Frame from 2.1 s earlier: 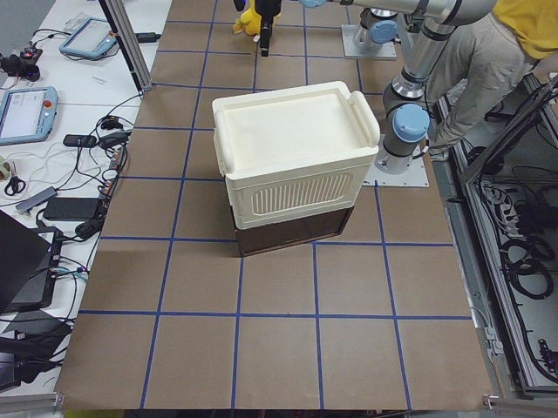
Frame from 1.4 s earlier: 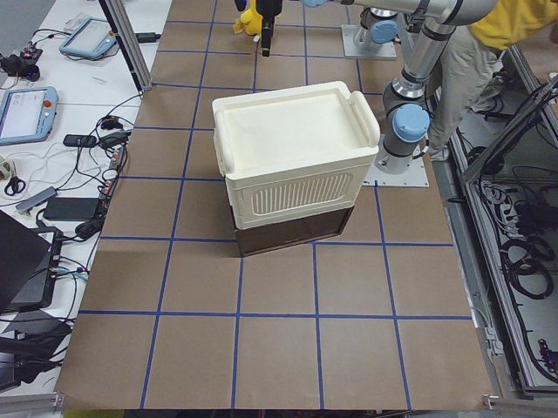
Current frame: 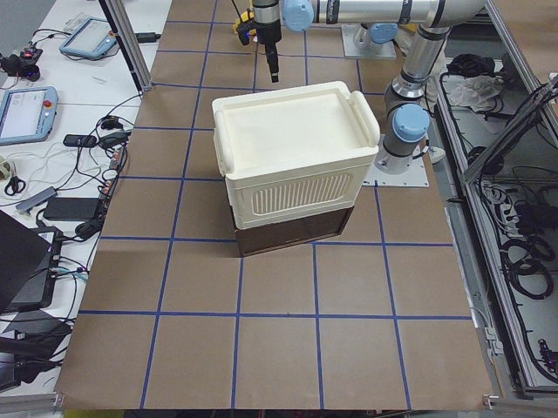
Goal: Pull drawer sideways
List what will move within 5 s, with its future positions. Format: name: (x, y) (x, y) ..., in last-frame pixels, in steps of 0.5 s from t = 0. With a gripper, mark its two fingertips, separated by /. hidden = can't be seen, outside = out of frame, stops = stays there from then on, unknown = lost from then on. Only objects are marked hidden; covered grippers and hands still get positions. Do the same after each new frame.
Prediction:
black robot gripper: (275, 82)/(275, 75) (277, 101)/(276, 93) (279, 120)/(278, 110) (279, 135)/(278, 125) (275, 141)/(274, 131) (274, 144)/(273, 134) (273, 145)/(272, 134) (271, 146)/(270, 136) (270, 149)/(269, 138) stops

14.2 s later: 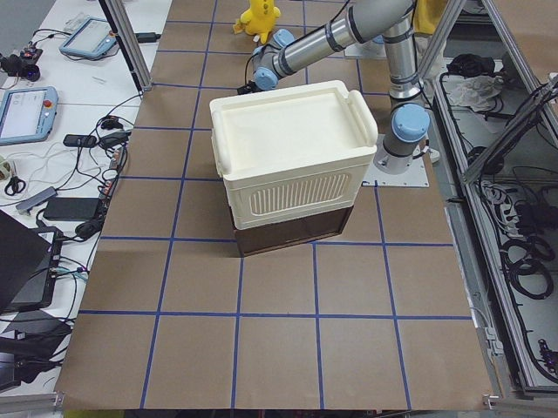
black robot gripper: (269, 135)/(268, 125) (269, 134)/(268, 124) (270, 133)/(269, 123) (270, 132)/(269, 122) (270, 132)/(269, 122) (270, 132)/(269, 121) (270, 131)/(269, 121) (270, 130)/(269, 120) (269, 121)/(268, 111) (265, 95)/(264, 86) (265, 78)/(264, 71)

